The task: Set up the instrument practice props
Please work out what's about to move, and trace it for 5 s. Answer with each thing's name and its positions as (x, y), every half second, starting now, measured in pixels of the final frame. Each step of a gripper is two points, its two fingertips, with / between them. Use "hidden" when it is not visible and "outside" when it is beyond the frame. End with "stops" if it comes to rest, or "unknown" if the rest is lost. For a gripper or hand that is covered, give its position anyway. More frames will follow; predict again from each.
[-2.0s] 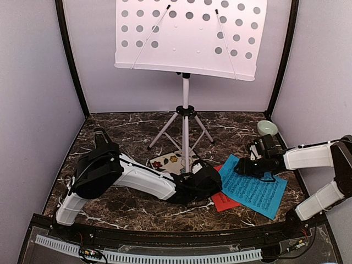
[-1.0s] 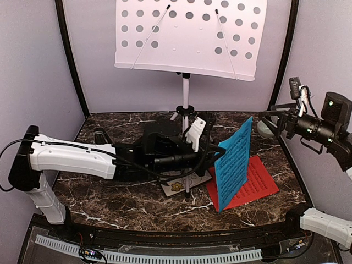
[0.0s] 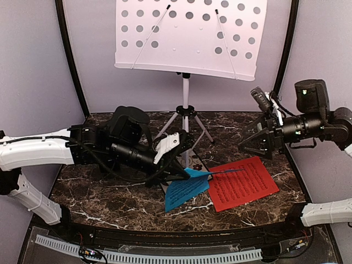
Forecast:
blue sheet music: (197, 182) (197, 182) (196, 183) (197, 184) (199, 180) (202, 164) (203, 147) (198, 138) (193, 130) (187, 132) (178, 144)
left gripper: (190, 177)/(189, 175) (188, 180)/(188, 178) (187, 184)/(187, 183) (187, 184)/(186, 182) (182, 178)/(181, 172) (164, 171)/(160, 152) (159, 168)/(153, 150) (156, 158)/(151, 145) (155, 144)/(151, 138) (154, 140)/(151, 138) (153, 146)/(152, 144)
right gripper: (238, 147)/(243, 130) (203, 183)/(208, 161) (197, 184)/(202, 167) (199, 185)/(202, 176) (206, 179)/(208, 177) (224, 152)/(226, 152) (236, 138)/(239, 138) (241, 134)/(244, 133) (244, 136)/(247, 135) (229, 141)/(232, 140) (198, 148)/(201, 148)

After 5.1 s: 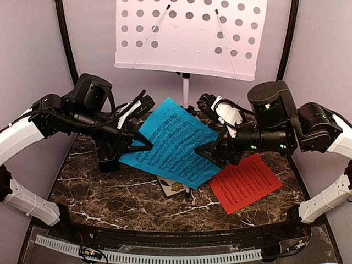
blue sheet music: (177, 146) (177, 149) (178, 152) (177, 155) (184, 140) (206, 87) (226, 43) (232, 21) (221, 17) (209, 15) (195, 14)
left gripper: (153, 147)/(152, 145) (152, 150)/(150, 147) (150, 152)/(149, 150) (149, 153)/(148, 151) (148, 144)/(144, 135) (139, 80)/(127, 69) (149, 36)/(136, 31) (162, 28)/(150, 24) (158, 28)/(150, 26) (156, 29)/(152, 27) (155, 30)/(154, 28)
right gripper: (194, 150)/(196, 149) (188, 156)/(192, 152) (183, 162)/(189, 155) (182, 158)/(186, 153) (187, 139)/(189, 137) (219, 82)/(221, 81) (243, 31)/(245, 31) (249, 7)/(251, 6) (241, 4)/(243, 3) (227, 2)/(229, 2) (211, 0)/(213, 0)

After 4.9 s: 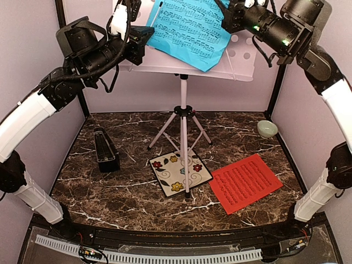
blue sheet music: (197, 13) (179, 20) (171, 21) (165, 19) (164, 20) (167, 22) (165, 24) (166, 24) (167, 25) (167, 26) (162, 25)
right gripper: (213, 0)/(216, 0) (191, 5)/(193, 5) (177, 8)/(179, 8) (174, 6)/(176, 6) (174, 7)/(176, 7) (182, 4)/(184, 3) (176, 9)/(178, 8) (185, 15)/(188, 14) (197, 19)/(200, 17) (200, 20)/(203, 19) (194, 21)/(197, 19)

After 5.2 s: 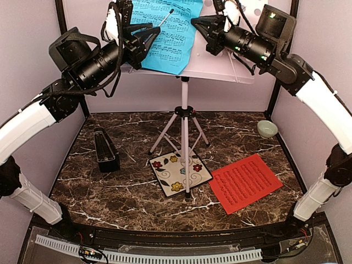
left gripper: (161, 29)/(153, 25) (149, 42)/(136, 35) (135, 59)/(119, 50) (142, 125)/(129, 110) (165, 171)/(157, 156) (198, 196)/(192, 183) (218, 210)/(213, 198) (227, 215)/(221, 203) (229, 205)/(223, 195) (228, 191)/(223, 183) (226, 185)/(224, 181)
right gripper: (191, 21)/(194, 19) (197, 19)/(206, 14) (204, 17)/(222, 8) (203, 76)/(217, 59) (211, 125)/(220, 109) (229, 151)/(234, 144) (236, 165)/(239, 162) (234, 170)/(236, 168) (234, 172)/(236, 169) (234, 173)/(236, 170) (238, 156)/(239, 153)

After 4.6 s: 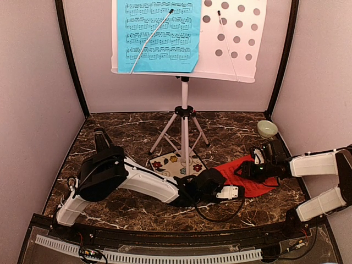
red sheet music: (241, 178) (246, 175) (245, 162) (228, 160) (209, 190) (180, 195) (178, 202) (180, 214) (181, 200) (171, 160) (152, 143)
left gripper: (228, 187)/(223, 179) (226, 181)/(224, 178) (224, 165)/(222, 162) (205, 160)/(204, 159) (188, 182)/(188, 185) (182, 191)/(182, 193) (181, 199)/(180, 201) (184, 212)/(183, 214) (181, 191)/(180, 192) (157, 139)/(158, 141) (134, 125)/(136, 128)
right gripper: (234, 173)/(236, 170) (240, 146)/(242, 143) (250, 113)/(251, 111) (249, 118)/(249, 117) (242, 127)/(243, 125) (221, 148)/(222, 145) (215, 157)/(218, 145) (208, 165)/(208, 149) (208, 153)/(207, 142) (213, 129)/(212, 124) (194, 144)/(190, 127)

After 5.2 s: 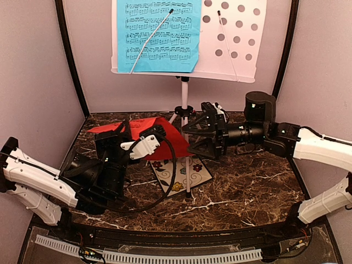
red sheet music: (145, 137) (152, 143) (158, 148) (153, 139) (153, 140) (159, 150) (176, 155) (200, 167) (216, 184) (210, 200) (197, 167)
left gripper: (126, 120)/(128, 123) (138, 133)/(140, 135) (153, 149)/(154, 151) (144, 136)/(146, 138) (145, 137)/(146, 140) (151, 148)/(154, 153) (167, 160)/(175, 183) (179, 179)/(178, 178) (178, 196)/(168, 168) (167, 200)/(158, 179) (161, 197)/(153, 178)
right gripper: (187, 150)/(182, 129) (177, 147)/(174, 124) (173, 147)/(172, 125) (194, 155)/(190, 134) (187, 146)/(182, 126) (179, 135)/(177, 128) (199, 138)/(199, 136) (218, 154)/(218, 152) (225, 178)/(226, 175) (208, 207)/(210, 205) (216, 181)/(218, 179)

